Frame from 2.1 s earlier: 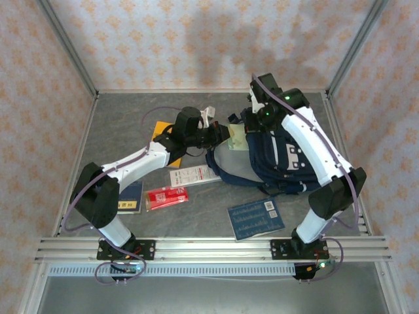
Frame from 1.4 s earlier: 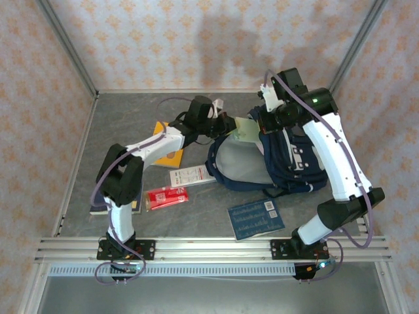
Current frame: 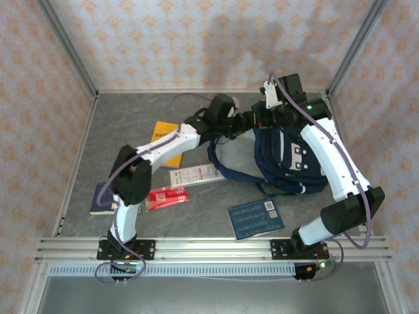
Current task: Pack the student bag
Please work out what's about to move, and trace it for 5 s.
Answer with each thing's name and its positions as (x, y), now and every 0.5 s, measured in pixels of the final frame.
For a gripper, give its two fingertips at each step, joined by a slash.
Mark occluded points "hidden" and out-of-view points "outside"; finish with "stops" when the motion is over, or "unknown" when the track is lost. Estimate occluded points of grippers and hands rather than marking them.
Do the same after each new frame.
blue book with QR codes: (256, 219) (256, 219) (256, 219) (256, 219) (246, 215) (225, 206) (221, 203) stops
robot's left gripper: (246, 130)/(258, 123) (199, 135)/(212, 129) (180, 165)/(194, 163) (186, 176)/(201, 176) (181, 177)/(196, 176) (180, 180)/(195, 180) (205, 183)/(218, 185) (205, 187)/(218, 191) (204, 189)/(217, 191) (206, 188)/(218, 188) (208, 189)/(219, 188)
robot's right gripper: (258, 119)/(258, 119) (246, 116)/(246, 116) (242, 125)/(246, 124) (254, 204)/(254, 204) (243, 208)/(243, 208) (214, 192)/(215, 192) (244, 214)/(244, 214) (243, 201)/(243, 201) (246, 186)/(247, 186) (240, 198)/(246, 201) (236, 198)/(240, 200)

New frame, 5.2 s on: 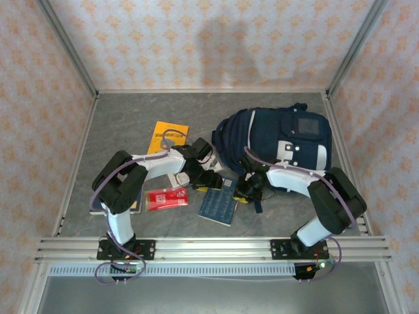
blue book with QR codes: (220, 201) (221, 200) (224, 198) (225, 197) (222, 189) (218, 172) (220, 167) (226, 151) (236, 133) (234, 119) (227, 120)
robot's left gripper: (209, 189)/(220, 189) (210, 188)/(220, 186) (217, 185)/(222, 183) (222, 190)/(227, 189) (216, 178)/(217, 178) (213, 167)/(213, 167) (213, 162)/(214, 161) (211, 161)/(214, 159) (200, 146)/(208, 136) (209, 138)/(215, 126) (217, 127)/(219, 122)
robot's right gripper: (236, 198)/(239, 200) (237, 198)/(239, 200) (237, 198)/(240, 200) (237, 198)/(241, 199) (238, 186)/(253, 192) (230, 162)/(242, 169) (224, 158)/(227, 166) (227, 159)/(227, 160) (247, 131)/(247, 132) (243, 119)/(242, 120) (240, 120)/(240, 121)

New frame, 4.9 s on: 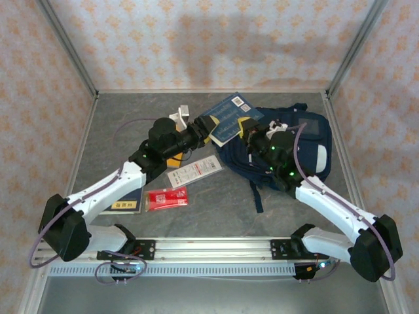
navy backpack: (274, 145) (274, 145) (274, 145) (274, 146) (275, 148) (271, 153) (267, 158) stops
blue book with QR codes: (231, 119) (213, 125) (195, 132) (182, 143) (180, 146) (197, 144) (218, 141) (225, 141) (227, 140) (223, 140) (227, 139)
robot's left gripper: (214, 128)/(218, 121) (218, 126)/(219, 125) (184, 133)/(186, 132) (176, 144)/(178, 143) (174, 146)/(176, 145) (190, 144)/(191, 143) (214, 144)/(215, 144) (219, 140)/(219, 140) (221, 141)/(222, 140) (212, 139)/(213, 138) (216, 140)/(217, 139)
robot's right gripper: (240, 120)/(240, 121) (244, 120)/(243, 129) (246, 125)/(258, 136) (234, 128)/(251, 130) (244, 134)/(244, 134) (250, 136)/(250, 136) (241, 141)/(249, 142) (229, 140)/(240, 141) (237, 142)/(237, 142) (251, 135)/(251, 135) (262, 131)/(262, 131)

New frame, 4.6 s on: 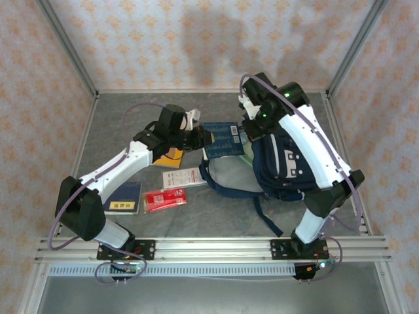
navy backpack: (265, 159) (266, 158) (268, 159) (269, 162) (267, 158) (264, 148) (264, 146) (263, 145) (266, 144) stops
light green notebook: (253, 153) (255, 156) (256, 157) (256, 160) hidden (252, 152) (247, 158) (246, 159) (249, 158) (248, 156) (248, 155)
blue book with QR codes: (222, 140) (228, 139) (240, 138) (237, 140) (250, 148) (259, 146) (265, 144) hidden hidden hidden hidden
robot's left gripper: (212, 140)/(213, 139) (217, 139)/(218, 138) (237, 136)/(238, 135) (231, 140)/(232, 140) (242, 150)/(243, 149) (254, 145)/(255, 144) (255, 147)/(257, 146) (248, 146)/(249, 145) (265, 145)/(273, 141) (238, 141)/(250, 133) (195, 138)/(210, 132)
robot's right gripper: (254, 134)/(254, 134) (262, 131)/(262, 131) (262, 130)/(262, 130) (262, 128)/(262, 128) (252, 123)/(252, 123) (244, 113)/(244, 113) (249, 121)/(249, 121) (252, 118)/(252, 117) (253, 118)/(253, 118) (256, 115)/(256, 115) (258, 122)/(258, 122)

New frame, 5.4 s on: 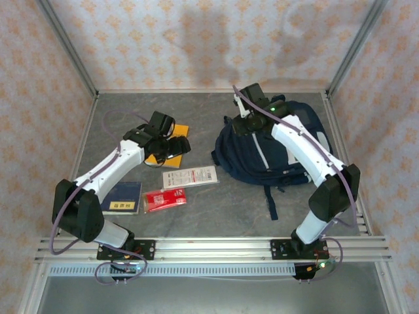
white stationery pack: (191, 177) (191, 177) (191, 177) (191, 177) (191, 176) (192, 174) (192, 171) (185, 164) (177, 153) (175, 148) (176, 150)
robot's left gripper: (170, 155)/(186, 149) (158, 170)/(174, 164) (153, 175)/(169, 167) (160, 175)/(175, 168) (167, 172)/(178, 164) (174, 166)/(181, 158) (184, 169)/(186, 168) (179, 162)/(179, 161) (172, 146)/(173, 146) stops
robot's right gripper: (239, 127)/(247, 124) (217, 147)/(217, 147) (217, 170)/(217, 170) (218, 174)/(218, 174) (219, 174)/(219, 174) (219, 174)/(219, 174) (219, 174)/(219, 174) (221, 169)/(223, 169) (231, 135)/(246, 134) (234, 135)/(249, 132) (242, 140)/(256, 136)

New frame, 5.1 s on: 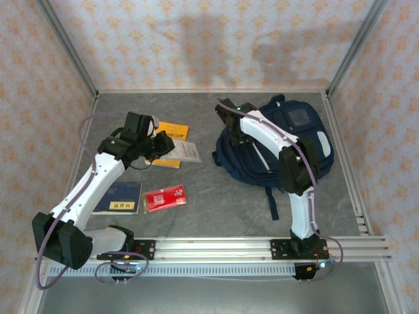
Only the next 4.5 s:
navy backpack: (275, 143) (274, 144) (273, 145) (274, 145) (276, 145) (274, 146) (270, 150) (267, 152) stops
white stationery pack: (176, 150) (187, 144) (197, 137) (197, 140) (192, 147) (197, 146) (210, 143) (221, 140) (223, 140) (225, 142)
robot's left gripper: (172, 146)/(173, 146) (180, 140)/(181, 140) (189, 134)/(190, 134) (191, 136)/(192, 136) (186, 143)/(186, 143) (188, 144)/(189, 144) (207, 136)/(208, 136) (217, 136)/(217, 135) stops
robot's right gripper: (241, 141)/(253, 138) (247, 138)/(247, 138) (255, 130)/(255, 130) (244, 141)/(261, 139) (248, 145)/(248, 145) (252, 137)/(253, 137) (249, 142)/(249, 142) (240, 132)/(251, 133) (237, 138)/(238, 139) (248, 129)/(248, 129)

